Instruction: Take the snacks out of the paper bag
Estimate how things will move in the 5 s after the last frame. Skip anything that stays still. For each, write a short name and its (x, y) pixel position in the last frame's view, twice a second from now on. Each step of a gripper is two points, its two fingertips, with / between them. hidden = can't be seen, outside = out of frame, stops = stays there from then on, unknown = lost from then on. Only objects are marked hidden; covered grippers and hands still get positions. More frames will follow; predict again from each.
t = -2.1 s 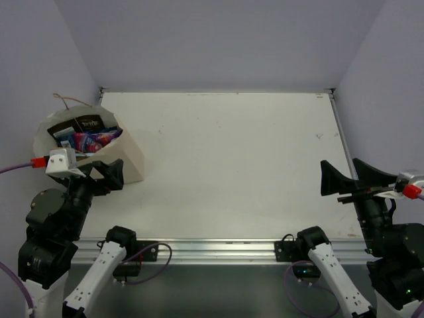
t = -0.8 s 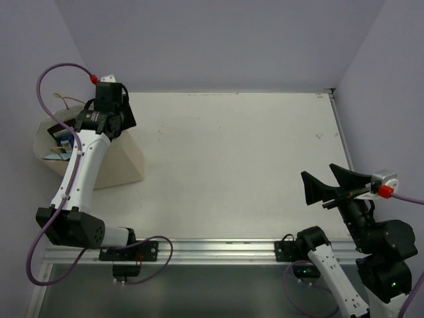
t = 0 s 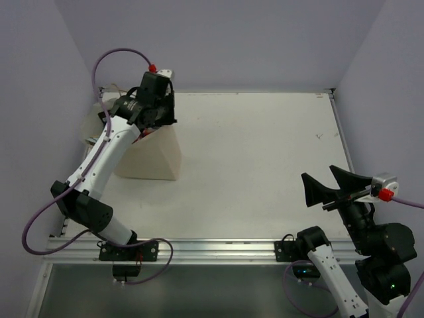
paper bag: (134, 140) (204, 138) (209, 137) (209, 137) (209, 137) (209, 137) (203, 136) (194, 134) (195, 134) (195, 134) (190, 134)
purple and pink candy packet: (142, 133) (213, 136) (215, 134) (215, 134) (215, 134) (214, 134) (208, 132) (202, 130) (202, 130) (202, 130) (196, 134)
tan and light blue chip bag: (109, 142) (180, 130) (189, 131) (189, 131) hidden (189, 131) (186, 126) (184, 123) stops
dark brown Kettle chip bag: (119, 118) (202, 110) hidden (216, 115) (216, 115) (215, 115) (218, 115) (217, 113) (217, 113) (217, 113) (214, 121)
robot's left gripper: (173, 119)/(173, 119) (242, 136)/(246, 138) (214, 114)/(242, 120) (161, 129)/(187, 125) (183, 138)/(200, 136) (178, 136)/(186, 134) (166, 121)/(166, 121) (150, 107)/(171, 104) (155, 121)/(170, 118) (163, 120)/(168, 119) (165, 114)/(165, 114)
robot's right gripper: (304, 172)/(331, 164) (305, 172)/(332, 165) (302, 169)/(329, 162) (301, 170)/(328, 162) (299, 170)/(325, 162) (299, 171)/(325, 163) (298, 171)/(324, 163) (298, 171)/(324, 163) (297, 172)/(322, 163) (296, 172)/(322, 163) (294, 169)/(319, 161)

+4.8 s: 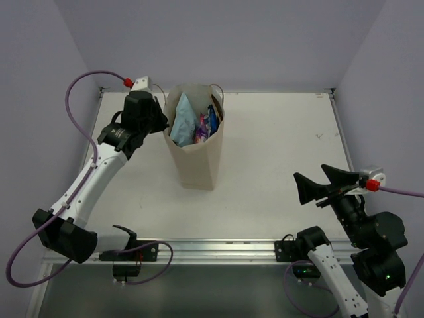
paper bag: (194, 134) (183, 134) (184, 143) (184, 143) (187, 149) (186, 152) (185, 152) (185, 148) stops
purple and pink candy packet: (201, 130) (187, 141) (182, 152) (182, 153) (182, 160) (183, 162) (183, 160) (201, 146) (287, 116) (253, 134) (249, 154)
tan and light blue chip bag: (183, 123) (179, 121) (182, 129) (186, 129) (189, 131) (192, 132) (191, 132) (188, 133) stops
blue Kettle chip bag: (211, 122) (199, 140) (196, 152) (190, 158) (189, 164) (187, 166) (188, 165) (191, 158) (194, 155) stops
dark brown Kettle chip bag: (217, 113) (209, 138) (205, 156) (201, 161) (203, 166) (203, 170) (203, 168) (205, 162) (207, 158) stops
blue and white snack bag: hidden hidden (162, 157) (163, 158) (168, 161) hidden hidden (169, 163) stops
teal candy packet: hidden (164, 144) (158, 150) (160, 151) hidden hidden hidden (166, 153) stops
robot's left gripper: (166, 119)/(166, 119) (162, 101)/(162, 101) (170, 119)/(170, 119) (176, 123)/(176, 123) (178, 126)/(178, 126) (179, 128)/(179, 128) (179, 129)/(179, 129) (175, 127)/(175, 127) stops
robot's right gripper: (296, 172)/(322, 163) (284, 161)/(309, 154) (251, 147)/(270, 131) (196, 150)/(214, 138) (192, 149)/(212, 151) (188, 156)/(205, 160) (191, 158)/(194, 159) (206, 143)/(206, 143) (291, 115)/(292, 115) (253, 130)/(253, 130) (254, 149)/(267, 152)

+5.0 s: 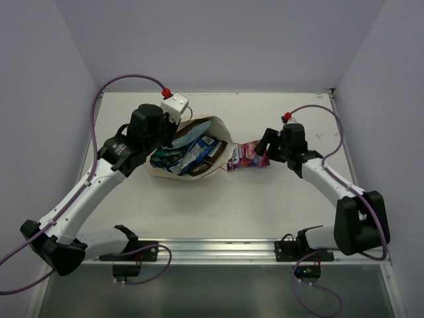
tan and light blue chip bag: (187, 133) (187, 133) (186, 133) (186, 134) (187, 134) (192, 135) (227, 131) (264, 124) (287, 120) (282, 123) (280, 129)
blue Kettle chip bag: (195, 155) (194, 153) (191, 157) (189, 160) (189, 162) (189, 162) (189, 160) (188, 156) (187, 156) (186, 158) (185, 159)
dark brown Kettle chip bag: (208, 159) (206, 157) (203, 162) (201, 165) (202, 166) (201, 165) (200, 162) (201, 158) (201, 158) (200, 160) (199, 162)
robot's left gripper: (174, 128)/(174, 128) (171, 127)/(171, 127) (169, 125)/(169, 125) (169, 125)/(169, 125) (171, 127)/(171, 127) (170, 127)/(170, 127) (166, 125)/(166, 125) (163, 127)/(163, 127) (162, 128)/(162, 128) (169, 131)/(169, 131) (169, 131)/(169, 131)
robot's right gripper: (255, 149)/(268, 153) (226, 134)/(246, 128) (184, 143)/(206, 146) (172, 133)/(193, 141) (174, 137)/(184, 143) (192, 140)/(192, 140) (234, 132)/(234, 132) (304, 115)/(304, 115) (292, 115)/(292, 115) (283, 140)/(290, 146) (264, 118)/(284, 126)

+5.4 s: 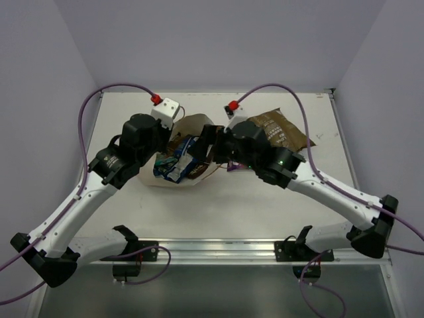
blue Kettle chip bag: (184, 160) (184, 161) (185, 161) (187, 155) (194, 143) (235, 125) (247, 161) (228, 180) (219, 189) stops
dark brown Kettle chip bag: (199, 164) (198, 166) (198, 167) (195, 165) (187, 158) (188, 150) (186, 149) (187, 150) (187, 151) (187, 154) (188, 155)
robot's right gripper: (190, 148)/(212, 147) (181, 159)/(204, 162) (183, 157)/(202, 163) (191, 158)/(191, 158) (198, 140)/(199, 140) (261, 115)/(261, 115) (255, 159)/(255, 159) (218, 178)/(218, 178) (228, 167)/(247, 164) (203, 126)/(224, 124) (197, 151)/(218, 152)

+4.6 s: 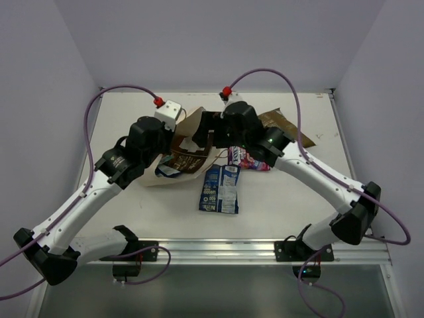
paper bag: (178, 150) (178, 151) (178, 152) (178, 152) (176, 151) (169, 147) (166, 149) (164, 154) stops
dark brown Kettle chip bag: (187, 154) (188, 156) (191, 156) (190, 155) (207, 153) (276, 152) (268, 140) (221, 109) (213, 126) (213, 132) (214, 134)
blue and white snack bag: (170, 170) (172, 171) (175, 171) (175, 171) (178, 170) (188, 168) (188, 164) (181, 167) (181, 169) stops
teal candy packet: (164, 160) (166, 160) hidden hidden hidden (170, 161) hidden (158, 166) stops
robot's left gripper: (170, 134)/(170, 134) (172, 135)/(172, 135) (176, 137)/(176, 137) (178, 137)/(178, 137) (176, 138)/(176, 138) (173, 138)/(173, 138) (167, 138)/(167, 138) (157, 142)/(157, 142) (159, 144)/(159, 144) stops
robot's right gripper: (194, 137)/(215, 136) (197, 152)/(218, 154) (196, 152)/(215, 156) (199, 155)/(207, 157) (202, 145)/(202, 145) (274, 123)/(274, 123) (264, 103)/(264, 103) (216, 84)/(217, 84) (219, 137)/(220, 137) (215, 124)/(233, 128) (196, 169)/(215, 171)

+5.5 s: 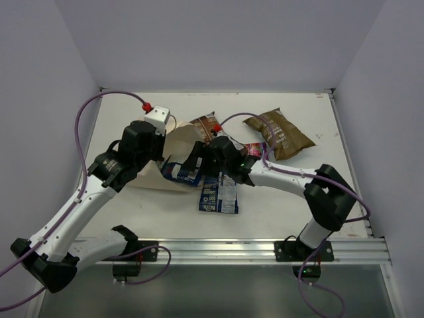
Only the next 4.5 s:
paper bag: (164, 157) (164, 160) (166, 166) (167, 166) (170, 166) (174, 167) (177, 164) (176, 162) stops
blue and white snack bag: (183, 171) (185, 164) (206, 144) (262, 142) (275, 154) (288, 166) (296, 177) (301, 179) stops
teal candy packet: (159, 166) (159, 168) (158, 175) (158, 176) (161, 176) (164, 176) (166, 174) (168, 171) (169, 170) (170, 169)
robot's left gripper: (161, 143)/(161, 143) (160, 143)/(160, 143) (156, 149)/(156, 149) (158, 150)/(158, 150) (163, 153)/(163, 153) (167, 150)/(167, 150) (167, 148)/(167, 148) (168, 147)/(168, 147) (170, 145)/(170, 145) (175, 144)/(175, 144)
robot's right gripper: (182, 167)/(198, 171) (185, 168)/(185, 168) (206, 145)/(206, 144) (275, 146)/(275, 146) (294, 177)/(295, 177) (290, 167)/(302, 186) (312, 138)/(329, 155) (223, 153)/(241, 156) (178, 167)/(196, 172) (165, 175)/(183, 182)

